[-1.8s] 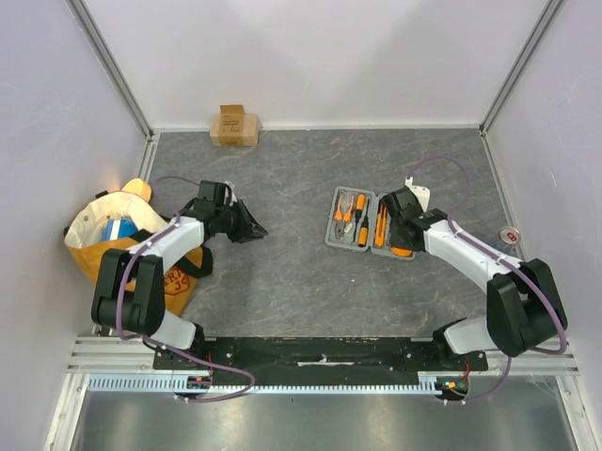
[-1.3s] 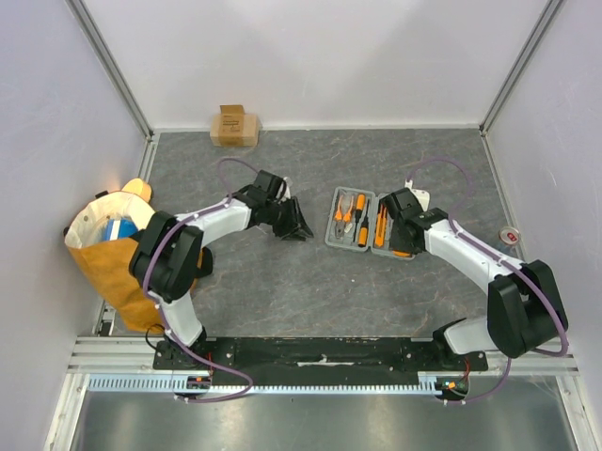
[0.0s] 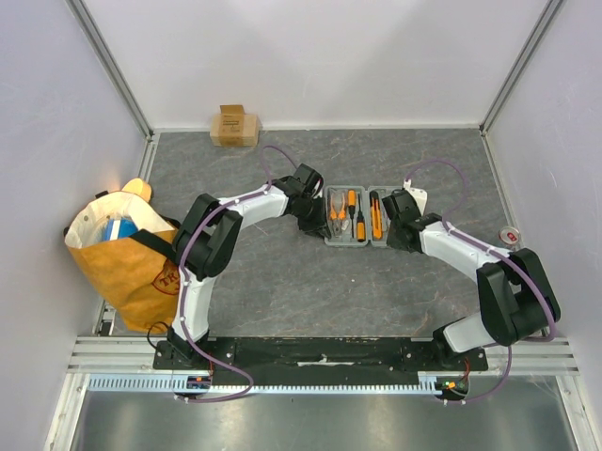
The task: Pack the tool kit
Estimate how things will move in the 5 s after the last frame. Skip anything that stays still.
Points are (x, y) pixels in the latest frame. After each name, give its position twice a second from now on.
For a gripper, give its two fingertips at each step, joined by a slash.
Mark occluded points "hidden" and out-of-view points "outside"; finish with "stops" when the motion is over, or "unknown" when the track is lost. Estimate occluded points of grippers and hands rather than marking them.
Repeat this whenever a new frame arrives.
grey tool case: (368, 217) (363, 215) (362, 215) (363, 222) (358, 224) (350, 223) (346, 222) stops
orange tape measure: hidden (393, 230) (392, 230) (393, 244) (388, 249) (379, 248) (377, 246) (377, 246) (377, 245) (380, 243) (381, 241)
robot's left gripper: (326, 237)/(328, 236) (324, 237)/(324, 237) (322, 236)/(322, 236) (321, 238)/(321, 238) (314, 237)/(314, 237) (305, 234)/(305, 234) (302, 232)/(302, 232) (301, 232)/(301, 232) (302, 236)/(302, 236) (303, 238)/(303, 238) (299, 240)/(304, 240)
robot's right gripper: (396, 243)/(399, 243) (392, 242)/(394, 242) (388, 242)/(389, 242) (384, 229)/(393, 230) (375, 248)/(383, 246) (370, 252)/(374, 251) (363, 249)/(364, 248) (363, 247)/(365, 246) (364, 232)/(388, 229) (368, 242)/(391, 237) (369, 243)/(390, 237)

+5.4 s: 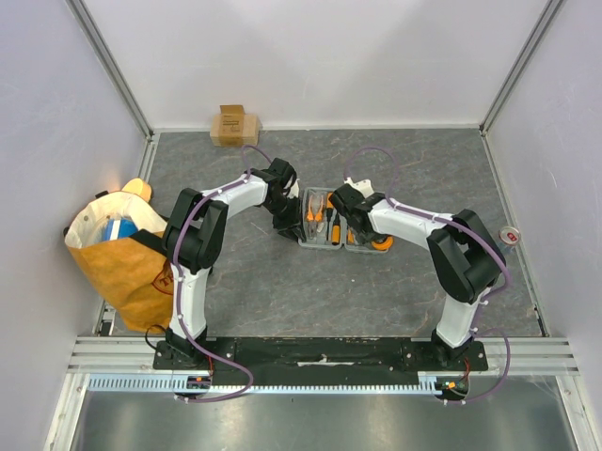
orange tape measure: (382, 241) (380, 241) (378, 231) (369, 232) (369, 236) (375, 238) (375, 241) (374, 241) (374, 240) hidden hidden
robot's right gripper: (370, 239)/(391, 233) (369, 240)/(389, 236) (368, 228)/(388, 227) (357, 229)/(376, 228) (354, 235)/(373, 233) (366, 236)/(386, 235) (364, 237)/(384, 237) (364, 237)/(383, 237) (364, 235)/(383, 236) (369, 229)/(388, 231) (364, 229)/(383, 230)

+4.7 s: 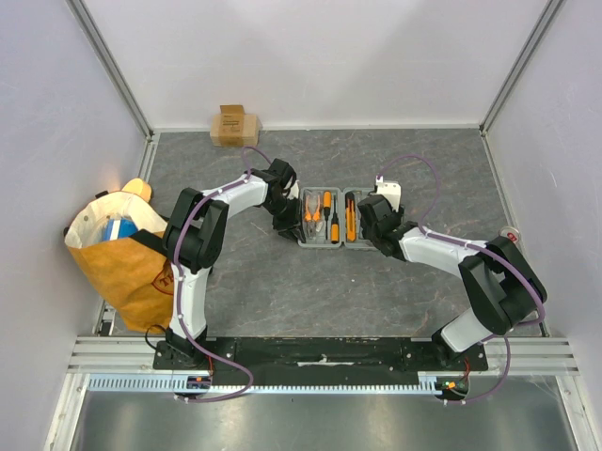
robot's left gripper: (300, 242)/(304, 241) (300, 242)/(304, 241) (300, 243)/(304, 242) (300, 243)/(304, 242) (300, 243)/(304, 242) (300, 243)/(304, 242) (300, 243)/(304, 242) (300, 243)/(304, 242) (300, 243)/(305, 242) (295, 234)/(307, 232) (260, 199)/(273, 194)
robot's right gripper: (368, 228)/(387, 229) (364, 233)/(383, 234) (362, 233)/(386, 233) (360, 228)/(376, 227) (364, 233)/(376, 232) (362, 233)/(375, 231) (363, 228)/(373, 227) (366, 231)/(371, 231) (366, 231)/(371, 231) (366, 210)/(378, 210) (309, 231)/(319, 227)

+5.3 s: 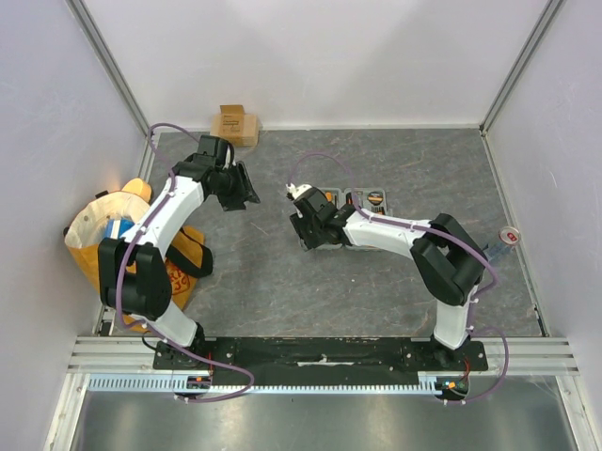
grey tool case: (343, 219) (343, 219) (336, 220) (326, 220) (326, 220) (326, 218) (327, 217) (330, 217) (332, 215) (341, 213) (349, 216)
robot's left gripper: (246, 206)/(259, 200) (245, 210)/(257, 204) (264, 215)/(275, 208) (284, 222)/(294, 215) (292, 225)/(297, 221) (292, 223)/(297, 219) (292, 221)/(297, 217) (294, 219)/(301, 216) (297, 214)/(307, 209) (316, 206)/(332, 202) (332, 208)/(349, 203)
robot's right gripper: (303, 244)/(311, 239) (298, 247)/(304, 243) (299, 246)/(299, 246) (289, 247)/(289, 247) (290, 245)/(292, 244) (317, 207)/(335, 201) (385, 223)/(401, 225) (378, 237)/(393, 239) (374, 238)/(387, 239) (374, 239)/(387, 240) (393, 236)/(407, 239)

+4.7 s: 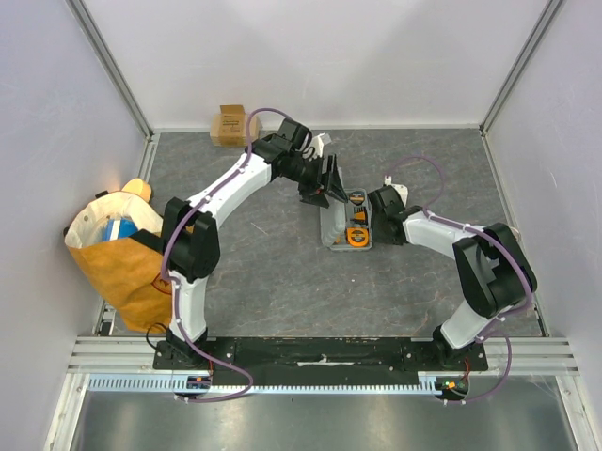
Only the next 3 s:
robot's left gripper: (329, 205)/(346, 200) (328, 207)/(346, 202) (308, 213)/(327, 208) (288, 218)/(307, 212) (284, 219)/(302, 213) (280, 215)/(299, 208) (245, 179)/(272, 176)
robot's right gripper: (375, 238)/(389, 240) (403, 227)/(424, 234) (365, 211)/(393, 215) (354, 214)/(375, 216) (354, 212)/(365, 214) (354, 210)/(366, 212) (389, 174)/(421, 182)

